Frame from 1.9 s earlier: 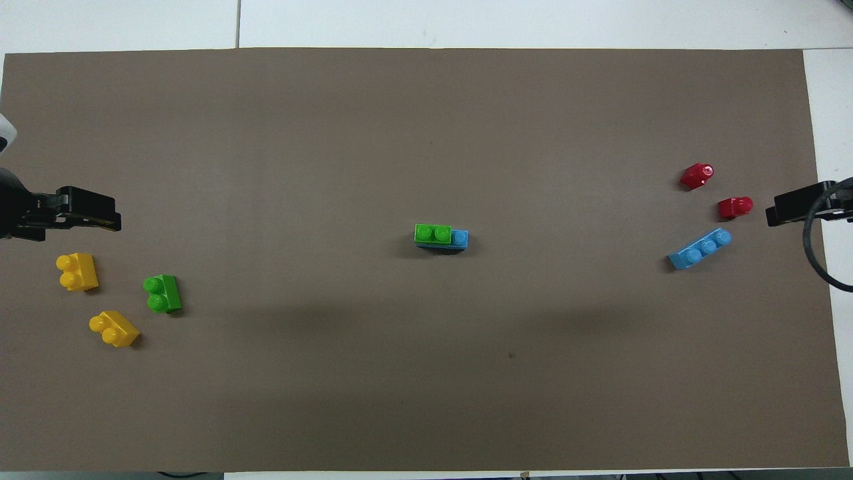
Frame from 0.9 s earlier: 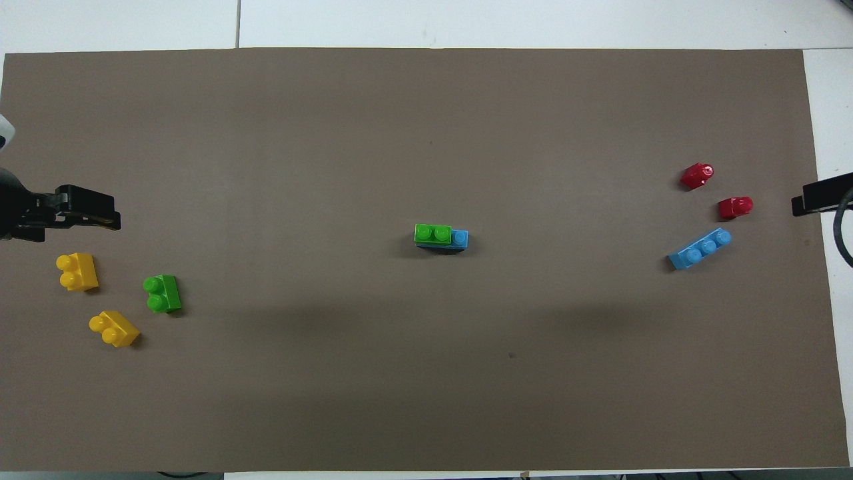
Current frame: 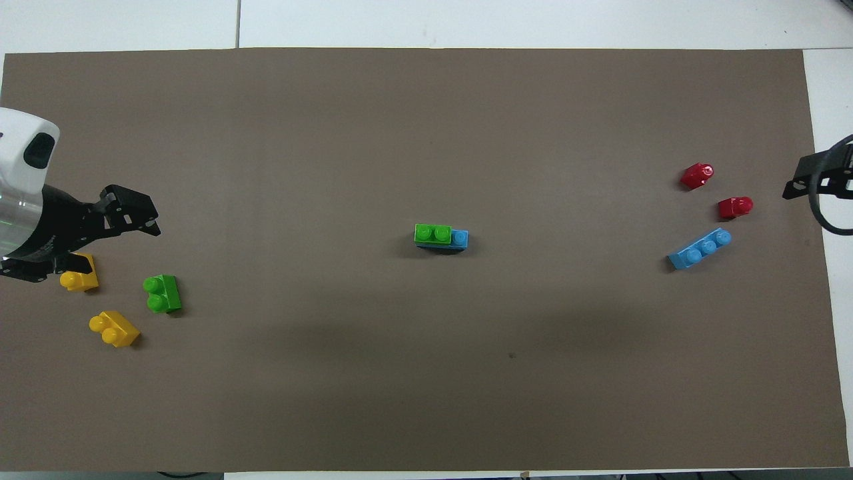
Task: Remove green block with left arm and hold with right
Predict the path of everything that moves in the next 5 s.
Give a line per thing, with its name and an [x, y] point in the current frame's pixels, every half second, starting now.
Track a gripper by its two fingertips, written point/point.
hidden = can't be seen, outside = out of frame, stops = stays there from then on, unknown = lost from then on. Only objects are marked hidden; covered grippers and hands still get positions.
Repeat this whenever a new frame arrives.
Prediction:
robot's left gripper: [151, 227]/[88, 263] [198, 212]/[149, 264] [217, 204]/[188, 268] [238, 204]/[222, 270] [283, 220]/[272, 284] [335, 222]/[331, 282] [376, 224]/[377, 280] [397, 220]/[401, 273] [413, 214]/[418, 264] [418, 214]/[424, 263] [419, 209]/[426, 258]
robot's right gripper: outside/[790, 191] [755, 263]/[716, 203] [649, 255]/[635, 191] [591, 245]/[582, 187] [543, 235]/[539, 179] [502, 235]/[501, 182] [482, 248]/[482, 197] [471, 253]/[472, 205] [458, 255]/[460, 208] [456, 249]/[458, 211] [454, 235]/[456, 218]

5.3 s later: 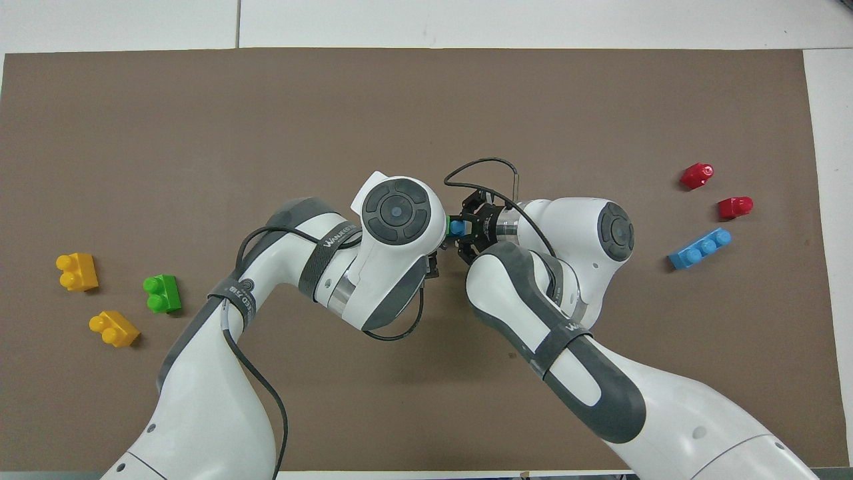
green block: [435, 228] hidden hidden hidden hidden hidden [365, 205] [321, 199] [269, 190] [219, 180] [185, 193]
long blue block: [443, 231] [443, 231] [443, 230] [442, 224] [441, 214] [441, 207] [441, 207] [458, 186] [542, 188] [641, 197] [651, 208]
robot's left gripper: [421, 208]/[429, 257] [424, 209]/[433, 256] [422, 215]/[427, 237] [423, 210]/[426, 229] [419, 207]/[423, 226] [407, 212]/[411, 232] [372, 199]/[374, 219] [318, 189]/[317, 208] [271, 179]/[266, 198] [218, 168]/[211, 185] [182, 181]/[173, 197]
robot's right gripper: [452, 236]/[453, 219] [448, 236]/[449, 219] [448, 236]/[450, 219] [449, 230]/[450, 213] [451, 220]/[452, 202] [453, 214]/[454, 197] [453, 215]/[454, 198] [457, 199]/[459, 181] [578, 179]/[577, 161] [655, 200]/[652, 183] [665, 211]/[662, 194]

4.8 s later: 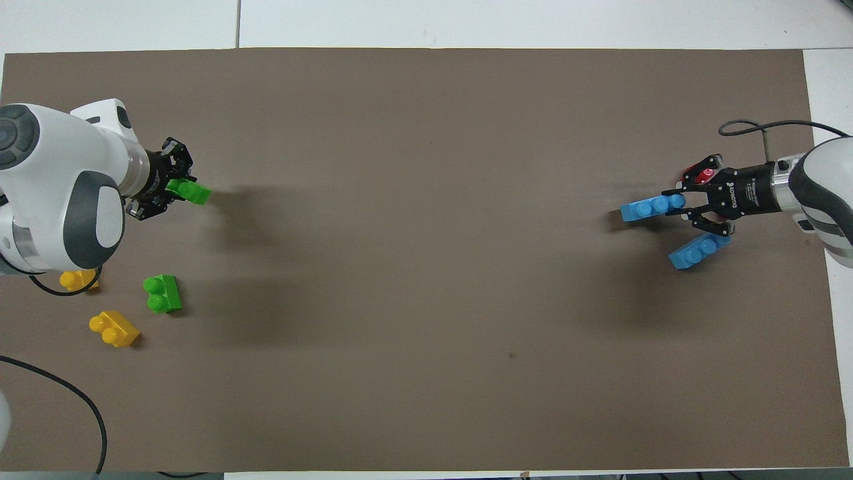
green block: [189, 191] [175, 199] [160, 201] stops
robot's left gripper: [188, 177]/[178, 194] [174, 185]/[164, 200] [159, 187]/[149, 202] [156, 188]/[145, 202] [155, 187]/[144, 201] [168, 178]/[141, 211] [164, 161]/[132, 196] [149, 162]/[104, 190] [141, 178]/[86, 197] [139, 197]/[77, 209] [121, 234]/[51, 246]
robot's right gripper: [667, 211]/[664, 194] [661, 213]/[658, 196] [658, 219]/[652, 188] [676, 212]/[668, 171] [720, 197]/[698, 145] [747, 184]/[699, 145] [784, 193]/[717, 180] [817, 218]/[744, 219] [847, 221]/[770, 223] outside/[780, 220] [852, 218]/[776, 220]

